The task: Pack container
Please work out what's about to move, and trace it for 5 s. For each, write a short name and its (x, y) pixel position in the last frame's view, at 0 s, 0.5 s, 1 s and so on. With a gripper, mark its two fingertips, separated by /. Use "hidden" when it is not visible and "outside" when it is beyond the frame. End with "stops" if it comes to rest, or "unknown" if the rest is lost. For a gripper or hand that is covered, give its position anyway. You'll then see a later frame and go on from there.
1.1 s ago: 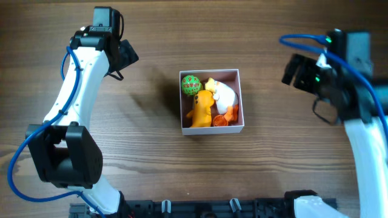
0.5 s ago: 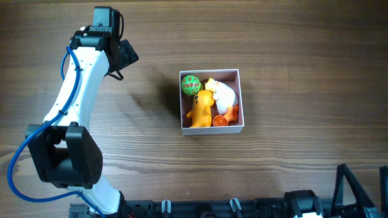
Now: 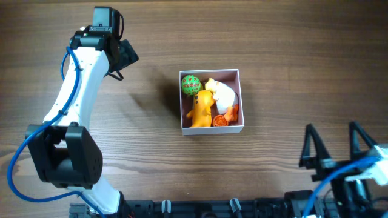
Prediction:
robot's left gripper: (100, 73)/(127, 59) (100, 73)/(127, 59) (100, 73)/(127, 59) (100, 73)/(127, 59) (100, 73)/(127, 59) (100, 73)/(127, 59) (75, 58)/(106, 37) outside/(9, 177) (26, 217)/(57, 202) (36, 158)/(64, 145) (85, 123)/(109, 111)
robot's right gripper: (309, 123)/(350, 119) (283, 112)/(320, 107) (277, 111)/(312, 106) (272, 113)/(305, 109) stops

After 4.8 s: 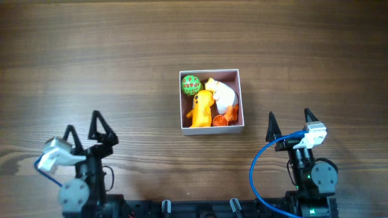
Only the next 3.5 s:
robot's left gripper: (71, 124)/(96, 111) (94, 125)/(117, 114) (93, 121)/(125, 117) stops

